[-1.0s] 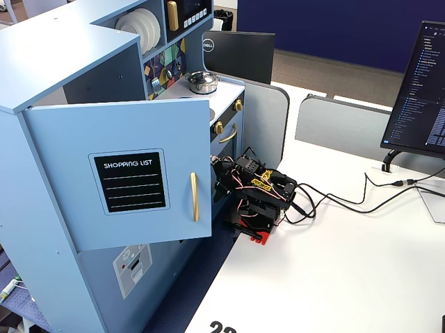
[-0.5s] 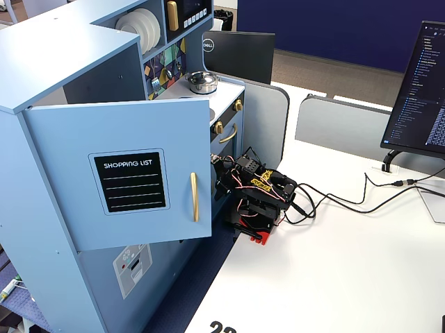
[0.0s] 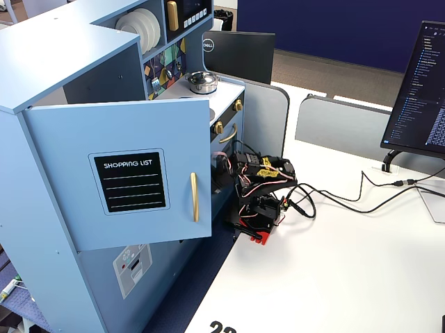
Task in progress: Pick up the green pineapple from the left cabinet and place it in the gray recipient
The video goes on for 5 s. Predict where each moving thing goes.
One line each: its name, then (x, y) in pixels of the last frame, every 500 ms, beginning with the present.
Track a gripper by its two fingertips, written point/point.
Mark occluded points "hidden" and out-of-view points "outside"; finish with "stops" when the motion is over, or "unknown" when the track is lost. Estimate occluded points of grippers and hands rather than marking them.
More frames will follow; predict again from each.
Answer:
green toy pineapple: hidden hidden hidden hidden hidden hidden hidden hidden (191, 103) (164, 105) hidden
black robot gripper: (202, 198)/(204, 194) (188, 182)/(193, 173) (175, 180)/(181, 168) (164, 182)/(170, 170) (154, 185)/(161, 173) (149, 185)/(154, 178) (163, 181)/(167, 174) (183, 160)/(188, 153) (186, 120)/(191, 114) (162, 116)/(166, 109) (152, 123)/(159, 111)

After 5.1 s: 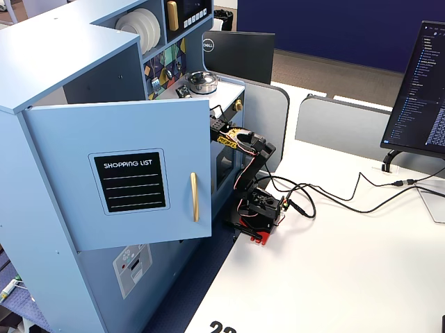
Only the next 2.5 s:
black robot gripper: (152, 124)/(159, 112) (182, 130)/(188, 121) (211, 180)/(212, 177) (209, 206)/(211, 204) (216, 203)/(218, 202) (214, 202)/(217, 201)

